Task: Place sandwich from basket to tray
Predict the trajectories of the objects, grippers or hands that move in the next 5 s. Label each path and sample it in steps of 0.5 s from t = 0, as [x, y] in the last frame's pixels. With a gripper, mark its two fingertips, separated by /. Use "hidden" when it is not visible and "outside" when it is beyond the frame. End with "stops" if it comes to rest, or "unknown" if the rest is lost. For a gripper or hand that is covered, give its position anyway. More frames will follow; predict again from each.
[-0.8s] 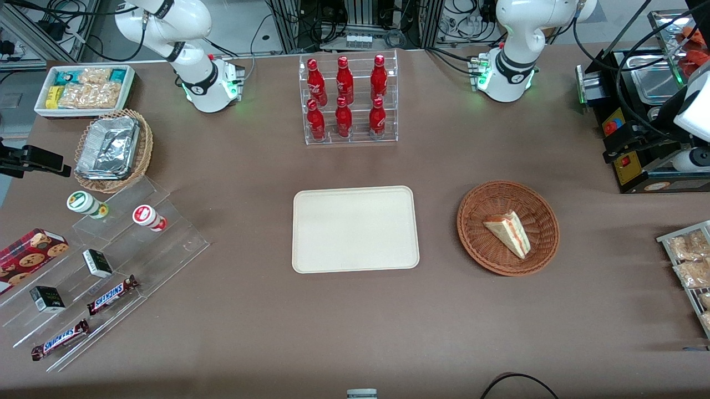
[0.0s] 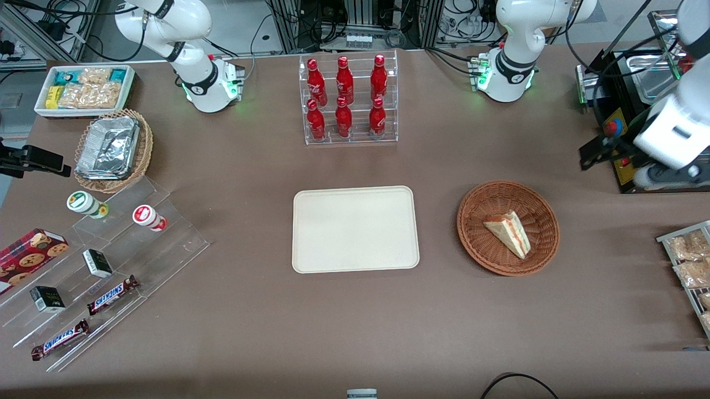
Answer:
triangular sandwich: [509, 234] [509, 234] [509, 234] [509, 234] [509, 234] [509, 234] [509, 234] [513, 232] [491, 228] [420, 230] [375, 228]
gripper: [583, 167]/[630, 165] [538, 209]/[576, 200] [523, 221]/[554, 206] [508, 231]/[530, 209] [501, 229]/[521, 207] [501, 228]/[521, 207] [493, 233]/[512, 213] [504, 229]/[512, 220] [495, 215]/[501, 211] [411, 214]/[417, 212] [359, 213]/[365, 212]

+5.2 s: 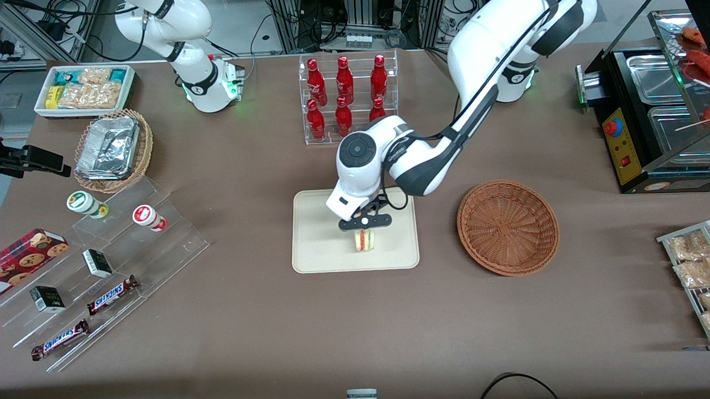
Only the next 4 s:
gripper: [360, 214]/[366, 213] [352, 214]/[357, 214] [354, 217]/[360, 217] [342, 219]/[370, 216] [395, 219]/[430, 205] [484, 203]/[525, 190] [542, 178]/[587, 170] [604, 172]/[650, 167] unknown

